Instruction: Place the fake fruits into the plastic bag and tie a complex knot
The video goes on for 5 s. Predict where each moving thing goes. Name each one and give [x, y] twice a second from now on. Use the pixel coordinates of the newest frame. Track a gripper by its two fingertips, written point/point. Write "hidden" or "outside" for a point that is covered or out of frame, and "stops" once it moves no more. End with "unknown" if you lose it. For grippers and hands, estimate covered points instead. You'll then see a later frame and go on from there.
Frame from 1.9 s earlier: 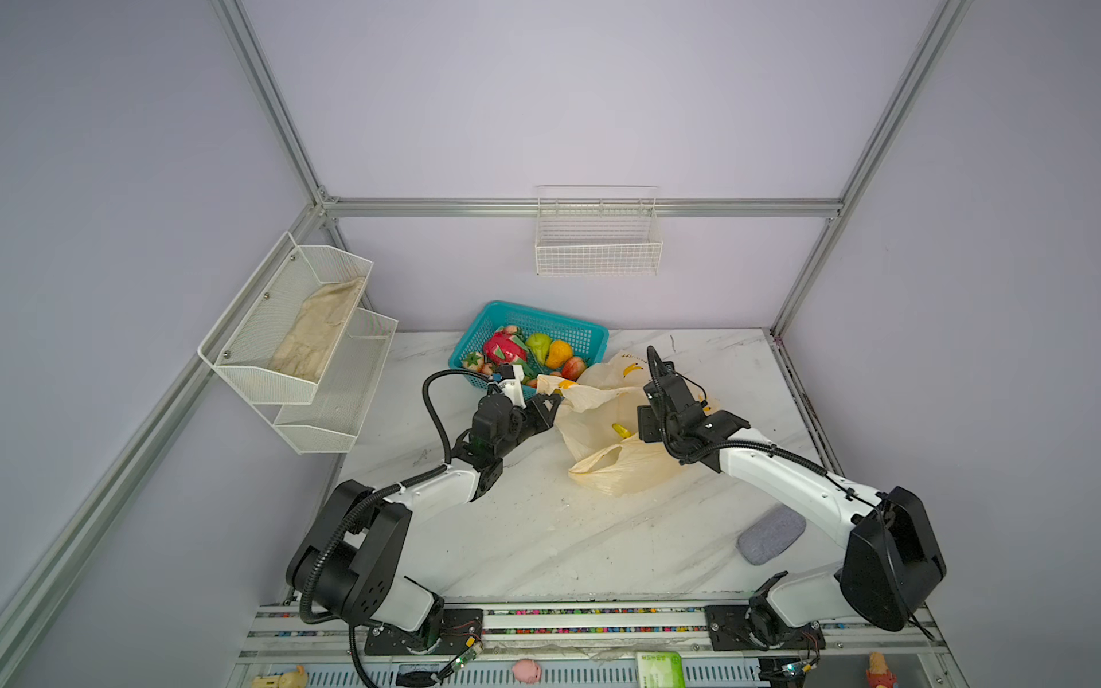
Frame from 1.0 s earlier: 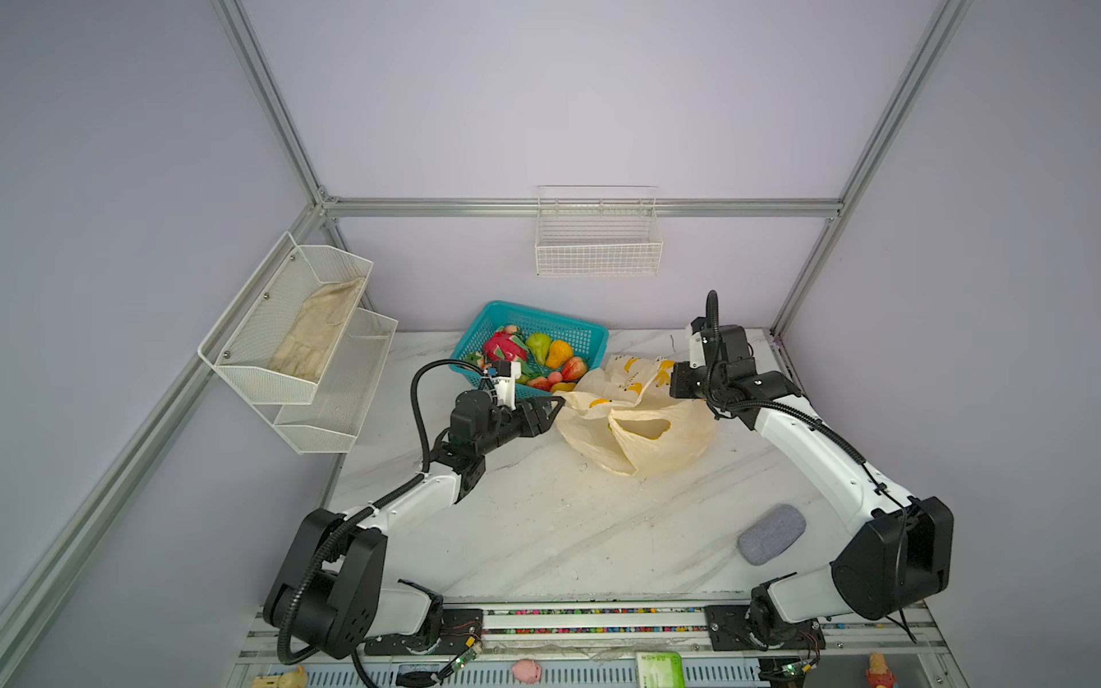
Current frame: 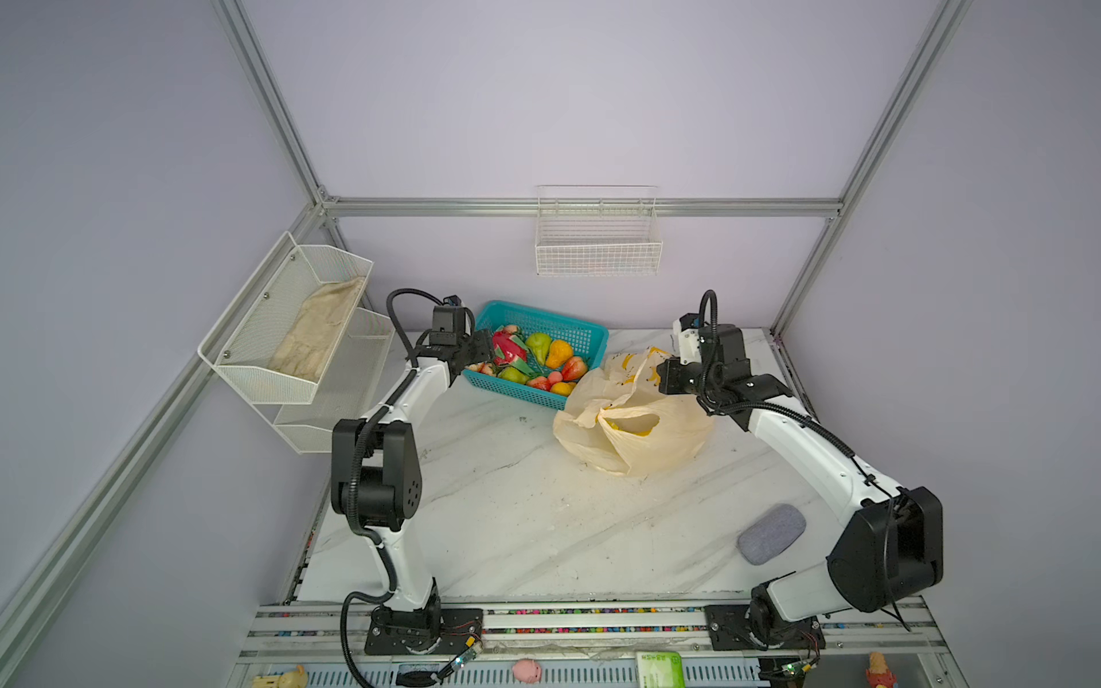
red-yellow apple: [475, 363] [475, 363] [475, 363] hidden [513, 399] [556, 451] hidden hidden hidden [607, 445] [607, 445]
robot's left gripper: [465, 348]/[491, 342] [473, 357]/[484, 356] [475, 353]/[476, 353] [476, 344]/[476, 344] [490, 352]/[491, 352] [548, 447]/[549, 448] [587, 435]/[588, 436] [608, 434]/[608, 435] [597, 428]/[620, 436] [538, 404]/[570, 417] [494, 364]/[528, 365]

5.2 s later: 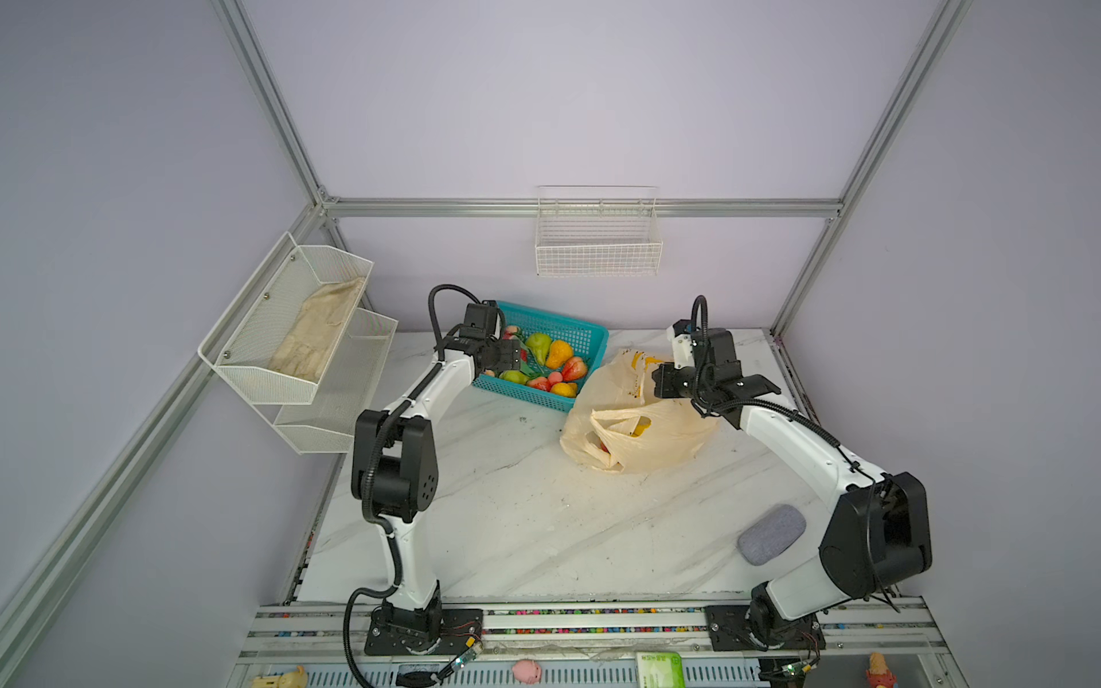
green mango: [513, 375] [513, 375] [513, 375] hidden hidden hidden hidden [575, 447] hidden hidden hidden
robot's left gripper: [483, 353]/[517, 354] [482, 354]/[518, 360] [498, 361]/[522, 366] [502, 370]/[526, 375] [507, 376]/[528, 382] [509, 369]/[528, 373] [508, 346]/[530, 349] [553, 447]/[573, 455] [563, 473]/[582, 481] [586, 441]/[606, 447] [606, 431]/[625, 430]

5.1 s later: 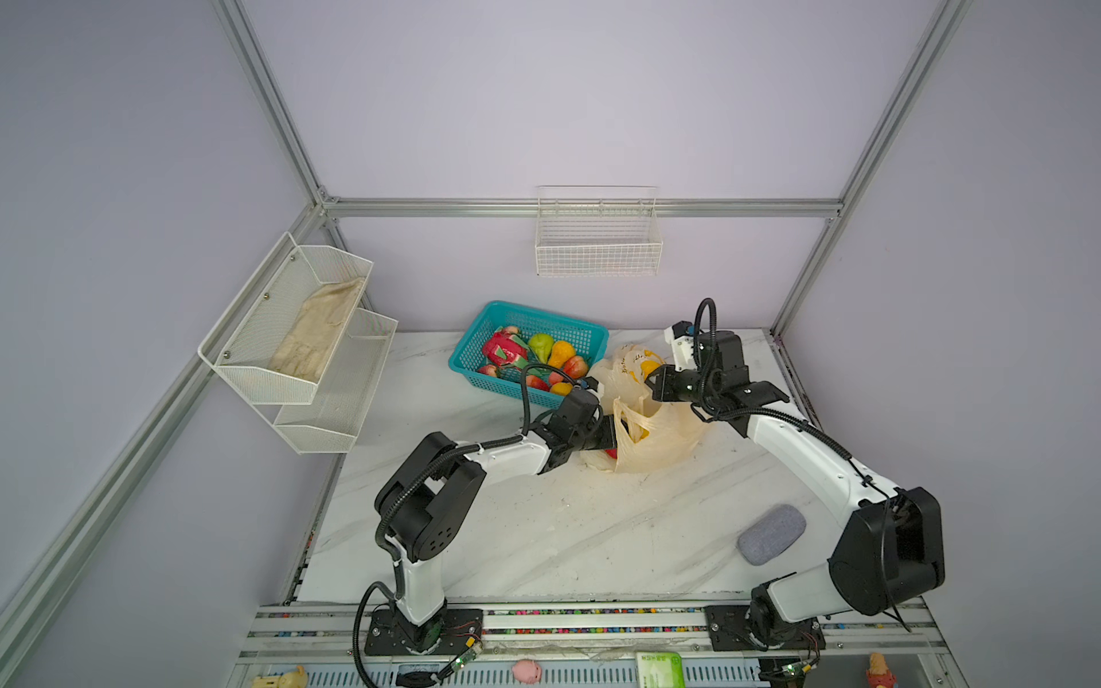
red-yellow apple: [612, 447] [611, 444] [612, 442] [612, 442] [617, 449] [630, 466] [623, 442] [618, 433] [620, 445] stops
robot's left gripper: [610, 430]/[628, 428] [615, 412]/[642, 409] [586, 418]/[620, 424] [571, 441]/[596, 441] [608, 443]/[609, 443] [626, 481]/[627, 481] [619, 456]/[619, 456] [598, 441]/[604, 442] [534, 388]/[560, 389] [508, 353]/[536, 353] [517, 368]/[544, 369]
robot's right gripper: [645, 377]/[645, 377] [661, 378]/[662, 378] [671, 380]/[672, 380] [670, 380]/[671, 380] [679, 373]/[679, 373] [688, 370]/[689, 370] [702, 341]/[703, 341] [703, 334]/[704, 334] [685, 353]/[686, 353] [676, 356]/[676, 356] [673, 356]/[674, 356]

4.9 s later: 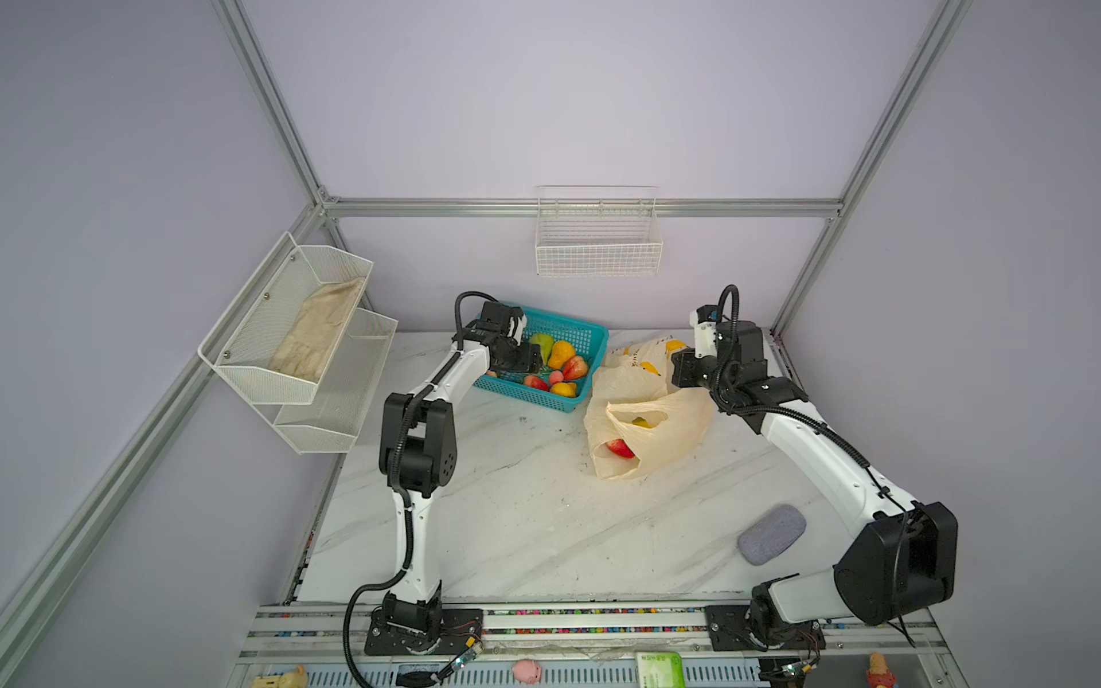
red strawberry: [535, 382] [535, 382] hidden hidden [545, 373] [587, 426] [612, 458] hidden hidden hidden hidden
robot's left gripper: [515, 361]/[543, 362] [523, 374]/[548, 375] [524, 384]/[547, 387] [531, 384]/[546, 385] [530, 339]/[547, 340] [561, 409]/[578, 414] [602, 458]/[619, 465] [623, 436]/[641, 443] [631, 437]/[655, 446] [614, 406]/[641, 417] [532, 369]/[562, 372]

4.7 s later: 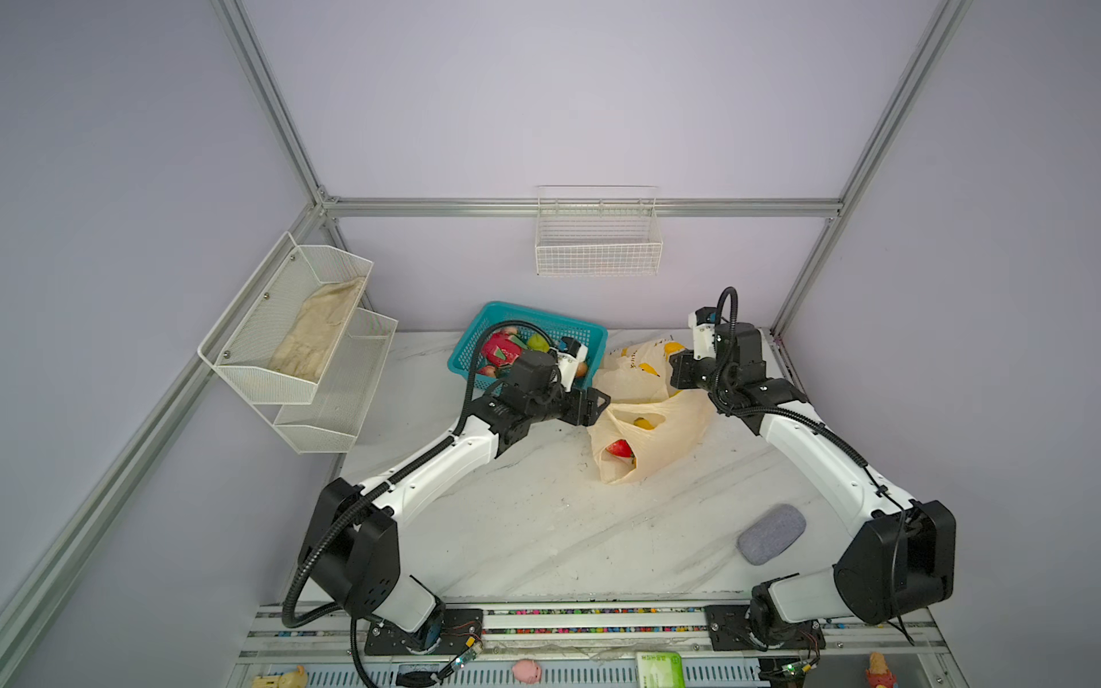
yellow-orange lemon: hidden [563, 389] [563, 389] [563, 389] [560, 381] [565, 384] [588, 416] [614, 454] [621, 463] [635, 444] hidden
robot's left gripper: [580, 390]/[608, 399] [535, 370]/[565, 374] [551, 374]/[576, 379] [552, 387]/[577, 393] [555, 389]/[573, 394] [553, 343]/[573, 347] [579, 420]/[599, 428] [605, 450]/[624, 460] [609, 465]/[627, 474] [633, 450]/[650, 460] [626, 436]/[651, 450]

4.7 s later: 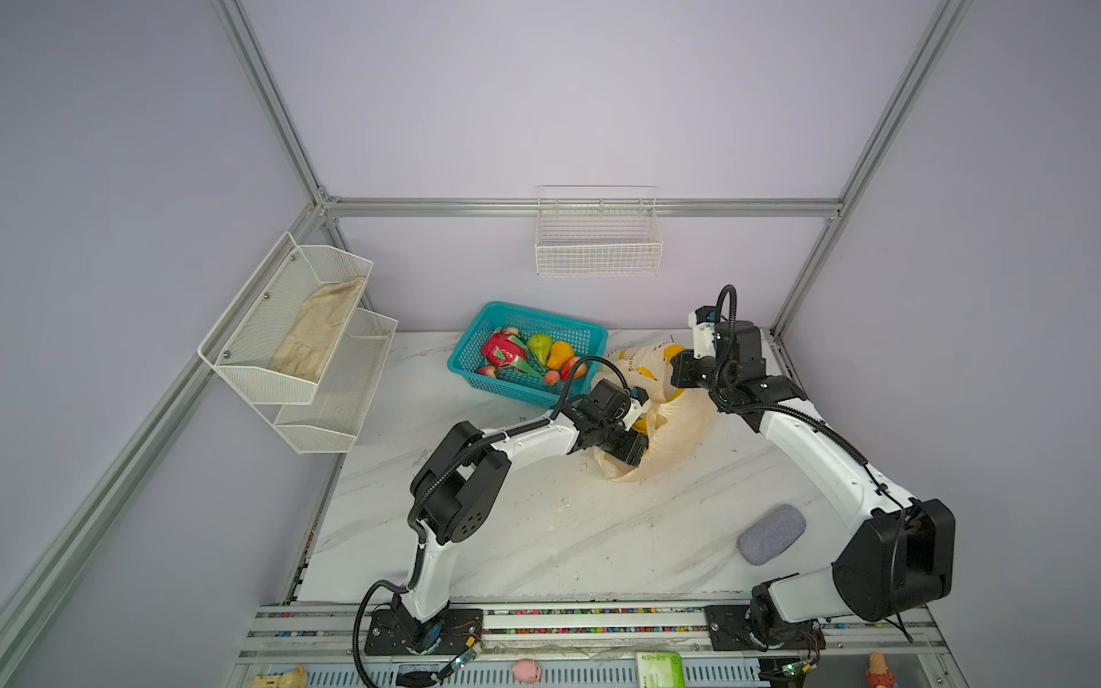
cream plastic bag: [654, 408] [653, 408] [652, 408] [652, 410] [652, 407] [647, 405] [614, 431] [596, 436] stops
yellow-orange lemon: hidden hidden [623, 458] [622, 461] [641, 456] [656, 447] [637, 456] [627, 451] [617, 441] hidden hidden
robot's left gripper: [633, 444]/[652, 454] [626, 424]/[652, 440] [588, 449]/[617, 460] [595, 469]/[611, 472] [618, 456]/[618, 456] [646, 437]/[646, 438] [598, 448]/[599, 448] [584, 434]/[584, 434] [573, 428]/[574, 428] stops
robot's right gripper: [672, 358]/[673, 358] [673, 358]/[673, 358] [673, 358]/[673, 358] [672, 361]/[673, 361] [673, 357]/[673, 357] [659, 326]/[659, 326] [605, 370]/[605, 370] [597, 350]/[614, 346] [604, 350]/[634, 336] [588, 415]/[609, 392] [583, 411]/[584, 409]

